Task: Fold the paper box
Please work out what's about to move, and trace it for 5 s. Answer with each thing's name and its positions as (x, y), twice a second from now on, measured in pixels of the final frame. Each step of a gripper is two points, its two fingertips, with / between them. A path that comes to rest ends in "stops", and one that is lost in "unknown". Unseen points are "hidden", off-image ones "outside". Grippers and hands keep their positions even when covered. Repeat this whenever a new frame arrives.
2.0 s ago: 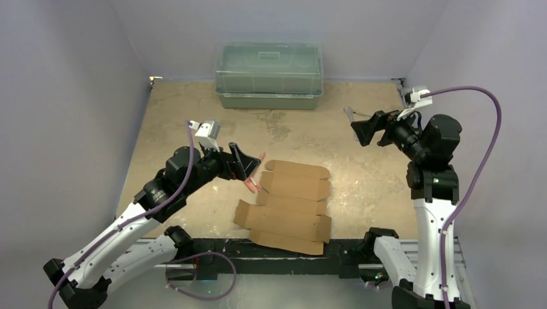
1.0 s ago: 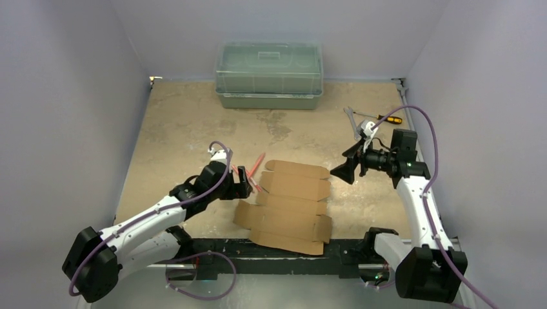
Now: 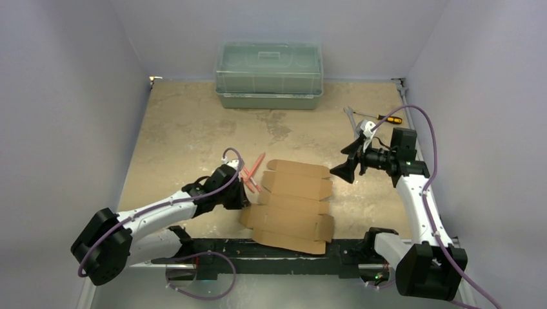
brown cardboard box blank: (291, 207) (308, 184) (307, 176) (306, 175) (306, 174) (305, 173) (305, 172) (305, 170) (311, 163) stops
robot's left gripper: (249, 204)/(250, 204) (273, 163)/(273, 164) (284, 143)/(284, 144) (283, 139)/(284, 140) (286, 137)/(286, 138) (286, 136)/(286, 137) (279, 141)/(283, 149) (248, 137)/(265, 154) (238, 154)/(258, 163) (247, 135)/(261, 143) (265, 137)/(270, 147)
robot's right gripper: (330, 169)/(340, 151) (335, 158)/(341, 134) (328, 152)/(328, 124) (317, 141)/(313, 116) (316, 146)/(312, 126) (316, 142)/(315, 138) (320, 141)/(320, 141) (317, 148)/(317, 148) (329, 147)/(329, 147) stops

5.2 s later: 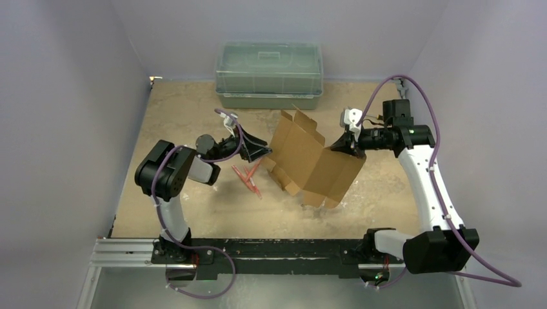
brown cardboard box blank: (313, 160) (312, 158) (310, 155) (307, 154) (303, 169) (307, 173) (313, 178) (314, 180) (313, 181) (309, 180) (305, 178)
robot's left gripper: (268, 142)/(272, 149) (269, 143)/(272, 149) (275, 153)/(275, 154) (283, 144)/(284, 145) (279, 151)/(279, 152) (287, 152)/(287, 153) (294, 157)/(295, 157) (296, 158)/(296, 158) (265, 146)/(284, 163) (246, 161)/(267, 169) (254, 163)/(274, 167)
robot's right gripper: (331, 147)/(331, 147) (331, 148)/(331, 147) (333, 146)/(333, 144) (331, 159)/(339, 134) (333, 150)/(343, 123) (322, 148)/(323, 118) (316, 145)/(316, 120) (315, 139)/(314, 135) (322, 142)/(322, 142) (328, 148)/(328, 148) (330, 147)/(330, 146)

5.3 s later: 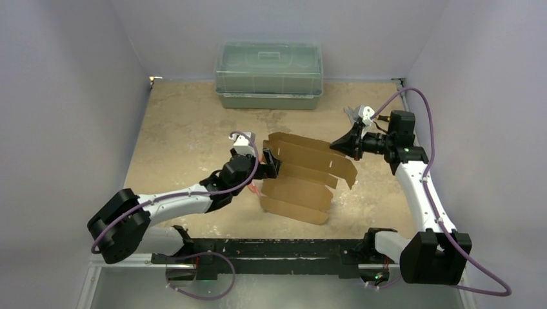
brown cardboard box blank: (303, 177) (303, 175) (305, 175) (308, 176) (315, 178) (316, 180) (310, 182) (308, 186) (308, 188) stops
robot's left gripper: (258, 159)/(281, 161) (260, 158)/(272, 158) (263, 156)/(264, 156) (266, 157)/(267, 157) (280, 151)/(281, 152) (280, 152)/(281, 152) (273, 147)/(277, 150) (270, 150)/(281, 157) (300, 143)/(310, 161) (311, 138)/(316, 150) (315, 144)/(315, 145)

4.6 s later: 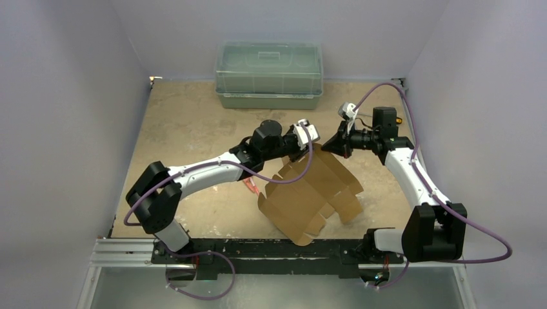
robot's left gripper: (312, 140)/(315, 147) (313, 143)/(314, 144) (308, 139)/(310, 143) (285, 115)/(292, 124) (300, 139)/(304, 148) (305, 143)/(309, 154) (310, 141)/(314, 153) (315, 148)/(317, 154) (304, 138)/(309, 147) (259, 156)/(268, 164) (269, 170)/(276, 174)
robot's right gripper: (322, 147)/(322, 147) (320, 152)/(324, 145) (323, 153)/(323, 153) stops

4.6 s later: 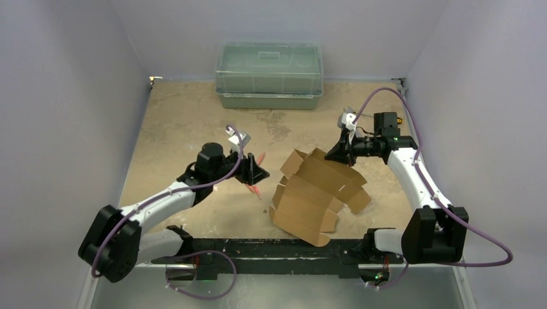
robot's left gripper: (260, 168)/(268, 173) (272, 172)/(278, 176) (282, 182)/(287, 185) (289, 180)/(293, 182) (292, 180)/(292, 180) (292, 181)/(293, 181) (297, 183)/(297, 183) (284, 169)/(286, 169) (264, 157)/(273, 161) (277, 163)/(292, 176) (285, 149)/(300, 158)

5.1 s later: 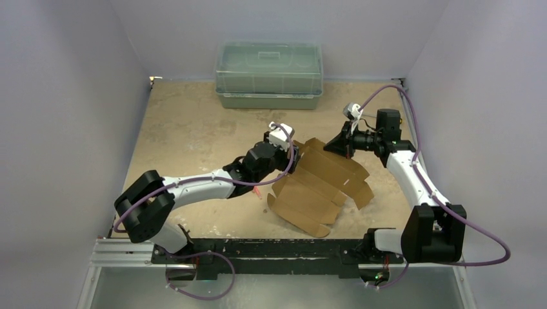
brown cardboard box blank: (318, 186) (317, 185) (314, 179) (313, 169) (313, 167) (313, 165) (312, 161) (307, 160) (302, 155) stops
red pen: hidden hidden (256, 167) (256, 167) hidden hidden (263, 169) (267, 171) hidden hidden hidden
robot's left gripper: (284, 147)/(300, 155) (283, 147)/(284, 148) (257, 138)/(276, 143) (251, 192)/(266, 191) (267, 192)/(280, 191) (278, 182)/(283, 182) (279, 173)/(280, 173) (275, 165)/(275, 165) (274, 155)/(274, 155) (272, 150)/(273, 151) (271, 142)/(272, 143)
robot's right gripper: (323, 147)/(324, 147) (324, 146)/(324, 146) (326, 142)/(326, 142) (334, 137)/(334, 137) (336, 135)/(336, 135) (336, 135)/(336, 135) (337, 137)/(337, 137) (336, 142)/(336, 142) (332, 147)/(333, 146) (330, 148)/(336, 137) (338, 141)/(348, 122)

